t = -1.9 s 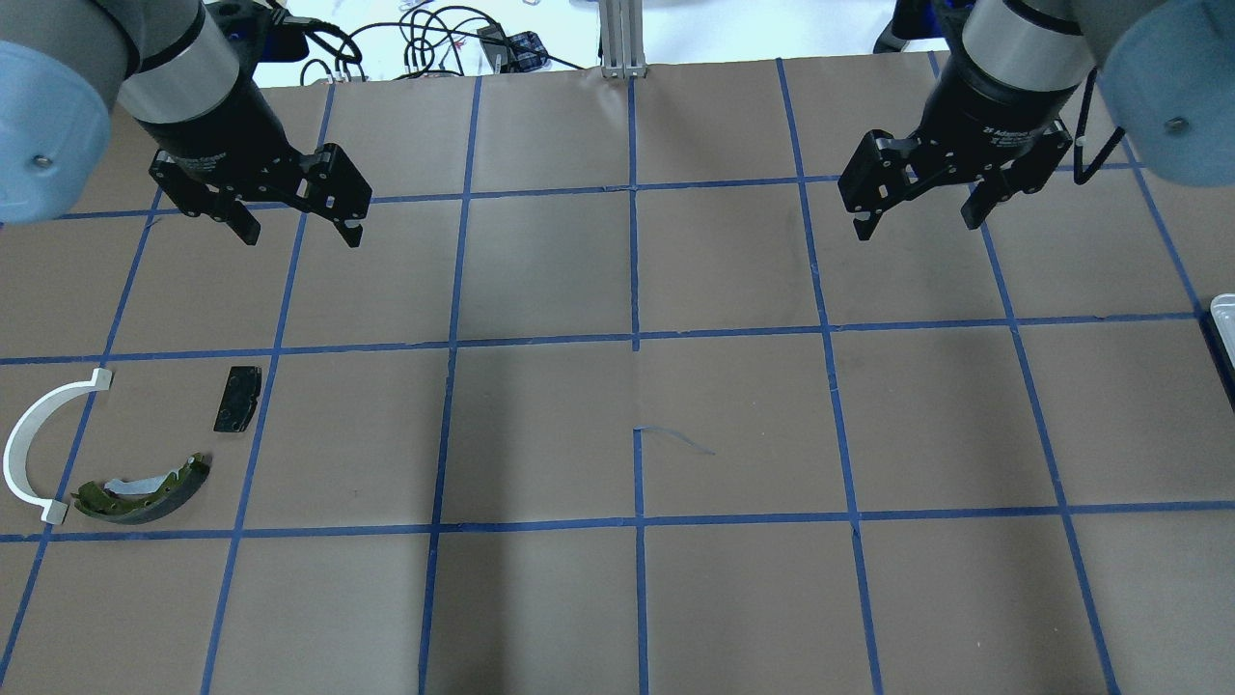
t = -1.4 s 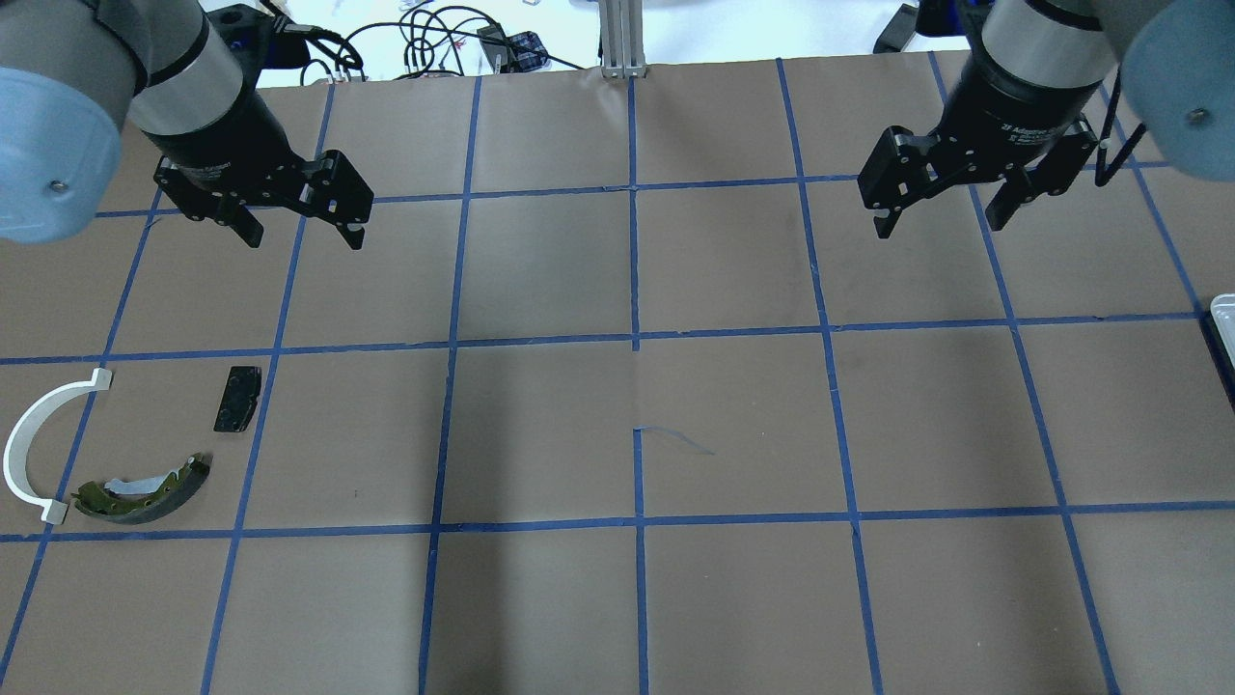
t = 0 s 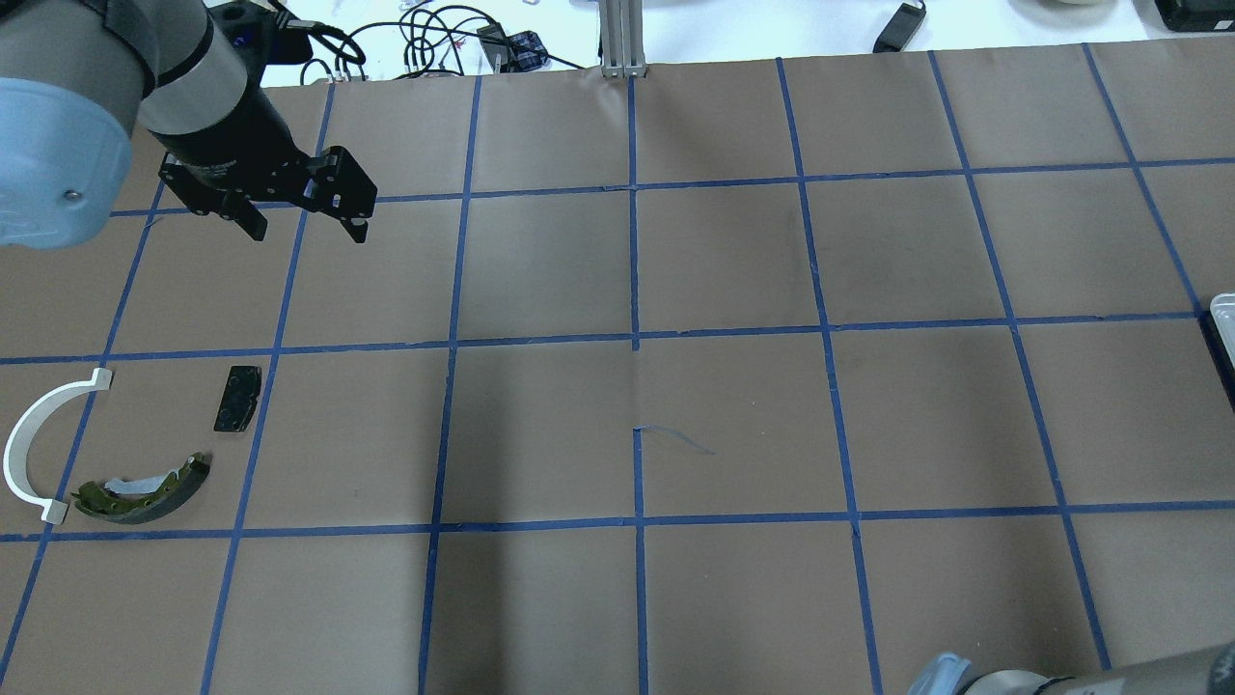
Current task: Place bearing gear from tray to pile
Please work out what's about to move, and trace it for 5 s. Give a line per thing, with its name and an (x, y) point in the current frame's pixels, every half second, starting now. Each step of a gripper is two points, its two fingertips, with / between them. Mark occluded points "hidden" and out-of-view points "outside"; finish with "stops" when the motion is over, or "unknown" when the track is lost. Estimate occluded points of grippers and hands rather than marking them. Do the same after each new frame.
robot's right gripper: outside outside outside outside outside outside outside outside outside (1109, 306)/(1131, 310) (856, 329)/(876, 331)

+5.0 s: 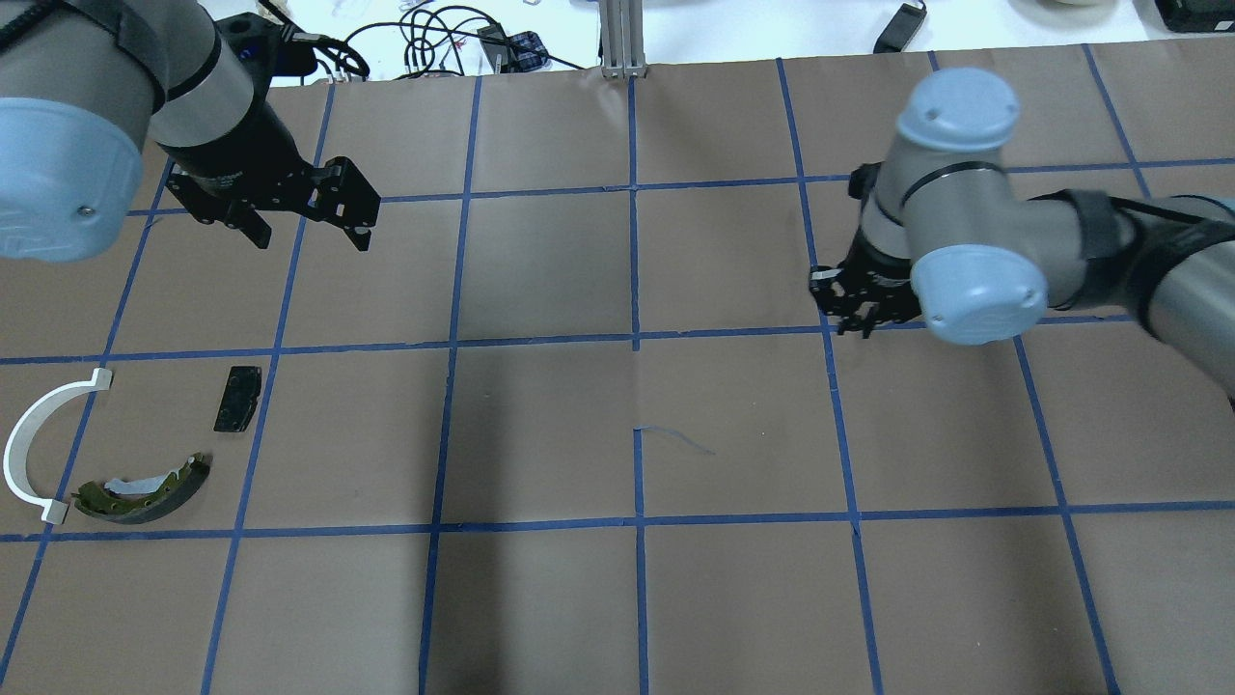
robot's left gripper: (273, 241)/(364, 243) (273, 241)/(364, 243) (273, 241)/(364, 243) (275, 242)/(365, 243) (291, 253)/(378, 253) (381, 313)/(462, 312) (483, 377)/(560, 372) (528, 411)/(600, 407) (537, 428)/(606, 426) (547, 435)/(597, 433) (550, 439)/(594, 437)
robot's right gripper: (865, 327)/(885, 329) (673, 392)/(692, 395) (583, 419)/(602, 422) (579, 382)/(642, 391) (730, 334)/(804, 339) (977, 314)/(1056, 312) (1181, 331)/outside outside outside outside outside

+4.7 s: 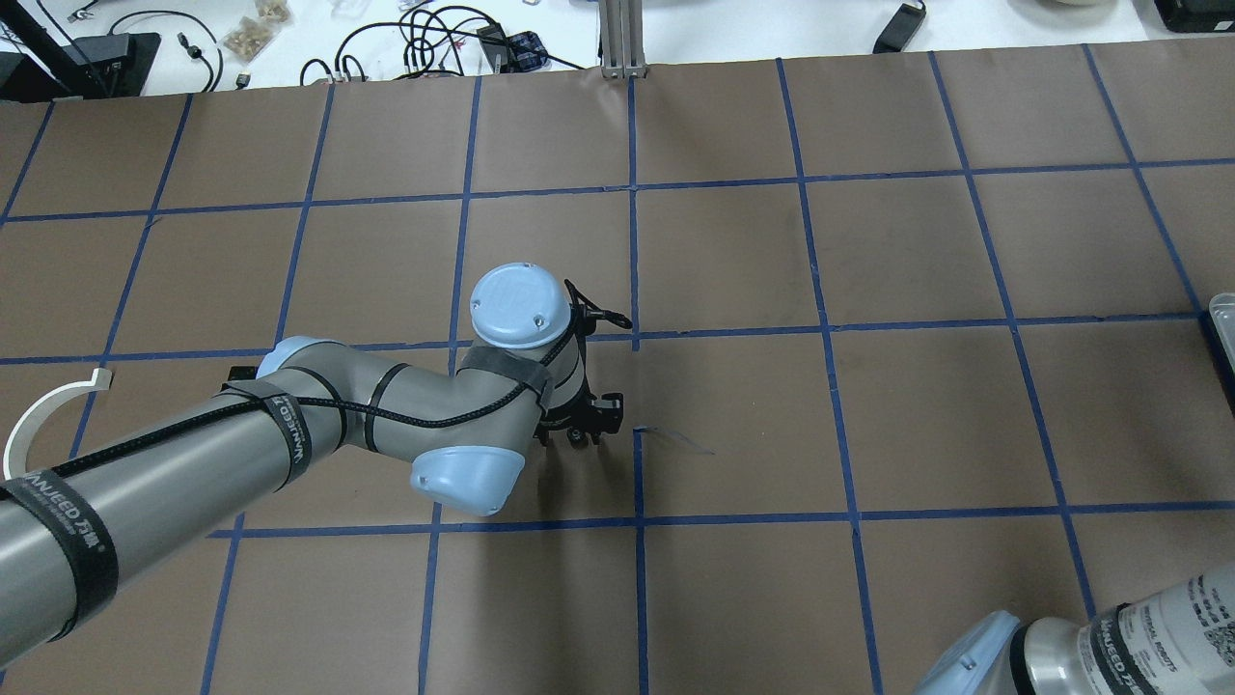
small black bearing gear: (575, 434) (572, 432) (544, 411) (470, 356) (345, 356) (218, 358) (186, 370) (187, 385) (188, 397) (189, 400) hidden
robot's left gripper: (549, 437)/(595, 436) (555, 438)/(589, 437) (553, 415)/(571, 414) (463, 353)/(481, 353) (278, 330)/(296, 332) (170, 361)/(186, 363) (162, 378)/(178, 381) (172, 390)/(187, 392) (171, 394)/(190, 396) (135, 368)/(192, 377) (194, 268)/(262, 275)
robot's right gripper: outside outside outside (1075, 258)/(1096, 257) (803, 297)/(824, 298) (619, 379)/(638, 384) (564, 410)/(581, 418) (567, 370)/(624, 390) (700, 290)/(777, 300) (864, 202)/(964, 207) (855, 192)/(962, 184)

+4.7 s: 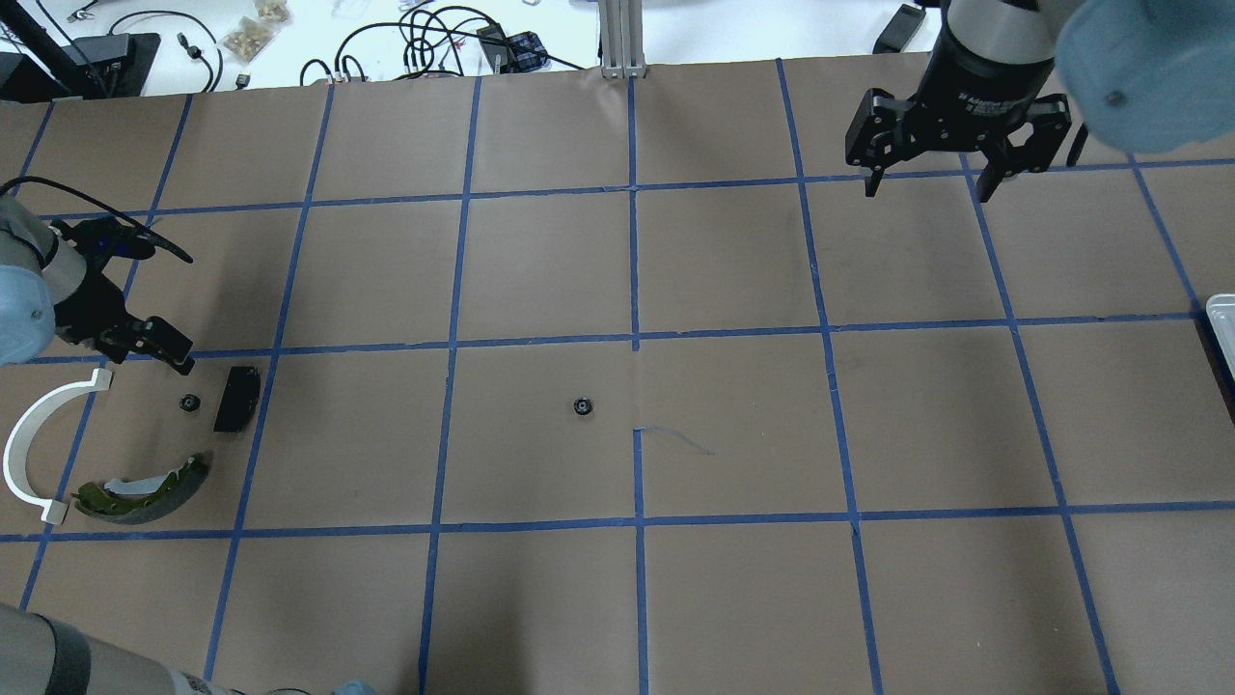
small black bearing gear: (583, 405) (583, 405) (583, 405) (583, 405) (583, 405) (583, 405) (583, 405) (577, 402) (535, 384) (388, 321) (273, 289)
robot's left gripper: (126, 328)/(190, 339) (278, 254)/(348, 255) (451, 297)/(524, 292) (527, 358)/(595, 351) (534, 398)/(601, 389) (542, 405)/(597, 397) (547, 409)/(595, 403) (555, 413)/(594, 407) (558, 390)/(576, 387) (446, 302)/(465, 302) (230, 286)/(248, 288)
robot's right gripper: (878, 184)/(984, 184) (862, 193)/(969, 182) (899, 182)/(1006, 172) (885, 177)/(991, 166) (877, 203)/(979, 190) (875, 190)/(974, 177) (892, 205)/(993, 188) (891, 276)/(994, 248) (880, 280)/(983, 251) (906, 300)/(1016, 268) (907, 301)/(1015, 269)

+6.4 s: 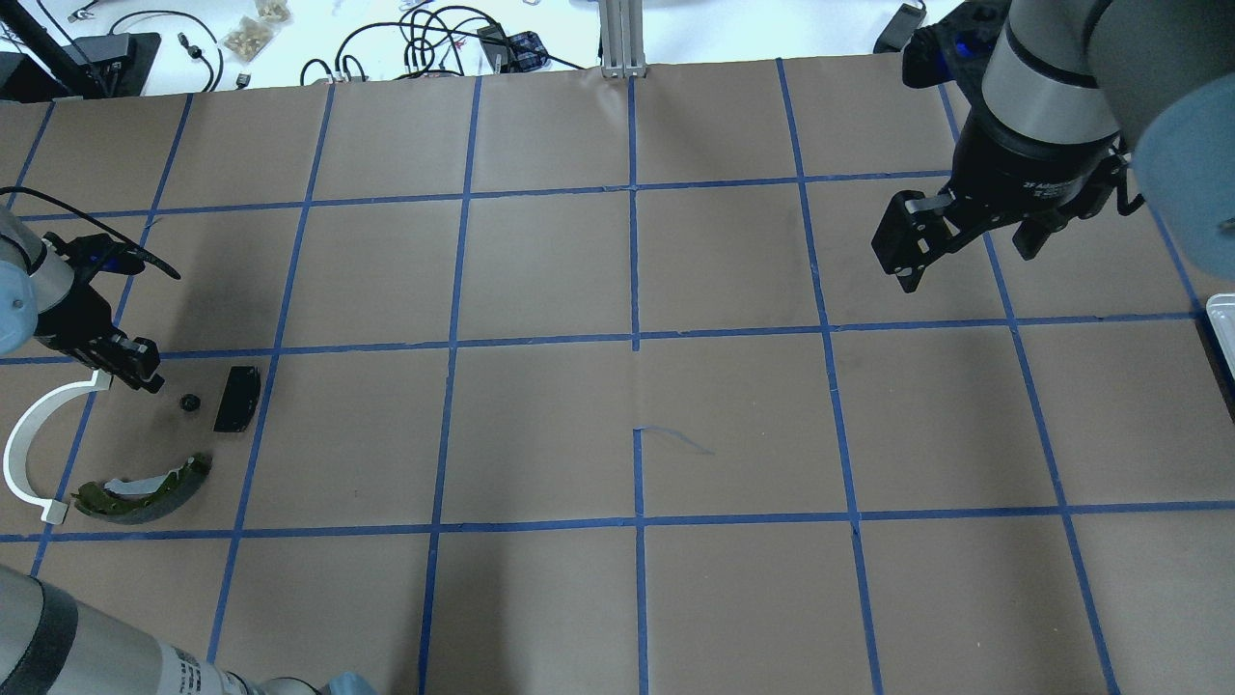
small black bearing gear: (149, 384) (155, 391) (161, 398) stops
robot's left gripper: (142, 383)/(157, 385) (148, 388)/(163, 390) (157, 399)/(171, 401) (154, 403)/(170, 405) (129, 385)/(167, 390) (87, 292)/(153, 297) (136, 190)/(222, 192) (252, 179)/(343, 186) (303, 225)/(396, 234) (280, 254)/(374, 263) (269, 261)/(363, 269)
robot's right gripper: (912, 285)/(1021, 253) (890, 273)/(999, 246) (878, 265)/(987, 241) (885, 262)/(996, 242) (885, 261)/(997, 245) (883, 262)/(994, 246) (884, 259)/(996, 244) (884, 257)/(996, 242) (885, 253)/(997, 239) (878, 215)/(987, 200) (872, 190)/(978, 175)

